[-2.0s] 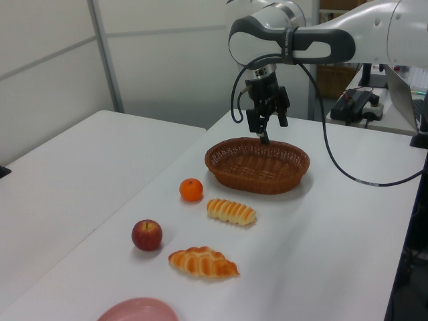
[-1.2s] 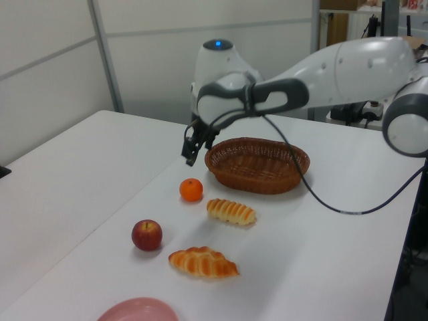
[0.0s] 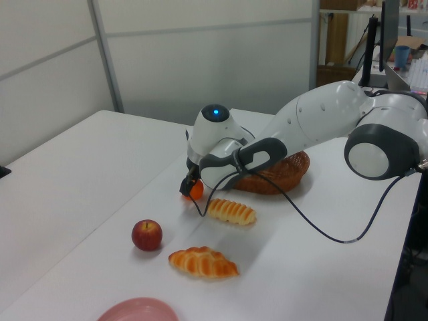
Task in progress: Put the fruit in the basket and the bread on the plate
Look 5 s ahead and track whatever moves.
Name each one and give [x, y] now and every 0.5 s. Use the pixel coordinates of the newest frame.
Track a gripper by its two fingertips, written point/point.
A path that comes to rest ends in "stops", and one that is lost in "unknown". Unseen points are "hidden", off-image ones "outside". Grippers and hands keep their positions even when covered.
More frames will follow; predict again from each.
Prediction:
orange: [192, 189] [192, 189] [209, 157] [240, 148] [235, 159] [237, 162] [236, 162] hidden [236, 162] stops
gripper: [198, 176]/[185, 193] [198, 179]/[187, 195] [215, 153]/[197, 162] [249, 142]/[231, 150] [243, 153]/[227, 161] [244, 152]/[225, 163] [223, 147]/[202, 159] [169, 196]/[151, 215] [180, 237]/[165, 262] [201, 255]/[194, 279] [196, 256]/[193, 264]

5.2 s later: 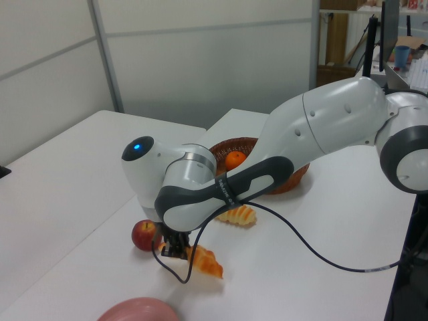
golden croissant: [191, 259] [158, 296] hidden hidden hidden hidden hidden hidden hidden hidden hidden
red apple: [147, 235] hidden hidden hidden [147, 235] [147, 235] [147, 235] [147, 234] [151, 206] [204, 161] [250, 158]
gripper: [189, 251]/[186, 258] [152, 285]/[149, 292] outside [116, 319]/outside [148, 245]/[127, 276] [162, 202]/[143, 223] [158, 220]/[140, 241] [152, 221]/[138, 243] [152, 207]/[134, 226] [210, 141]/[188, 153] [265, 147]/[247, 161]

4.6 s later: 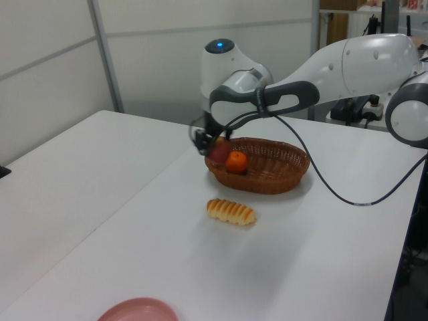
red apple: [218, 150] [259, 160] [266, 168] [264, 170] [264, 170] [264, 170] [264, 170] [264, 170] [264, 170] hidden hidden
ridged bread roll: [231, 212] [231, 212] [231, 212] [231, 212] [231, 212] [231, 211] [231, 209] [215, 203] [169, 231] [139, 295] [133, 316]
gripper: [228, 142]/[208, 154] [270, 148]/[254, 163] [269, 161]/[256, 179] [267, 147]/[253, 162] [240, 165]/[228, 183] [230, 199]/[222, 220] [228, 204]/[223, 217] [215, 194]/[212, 200] [162, 222]/[159, 228] [130, 287]/[126, 295] [134, 298]/[123, 319]

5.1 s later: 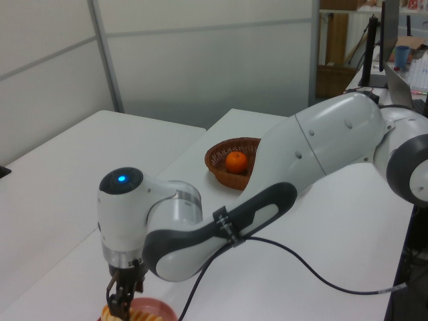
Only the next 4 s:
gripper: [136, 293]/[124, 317] [184, 217]/[165, 244] [255, 132]/[235, 149] [269, 128]/[250, 143] [269, 129]/[250, 144] [263, 137]/[245, 153] [257, 142]/[240, 159] [259, 141]/[242, 157] [261, 139]/[244, 155]

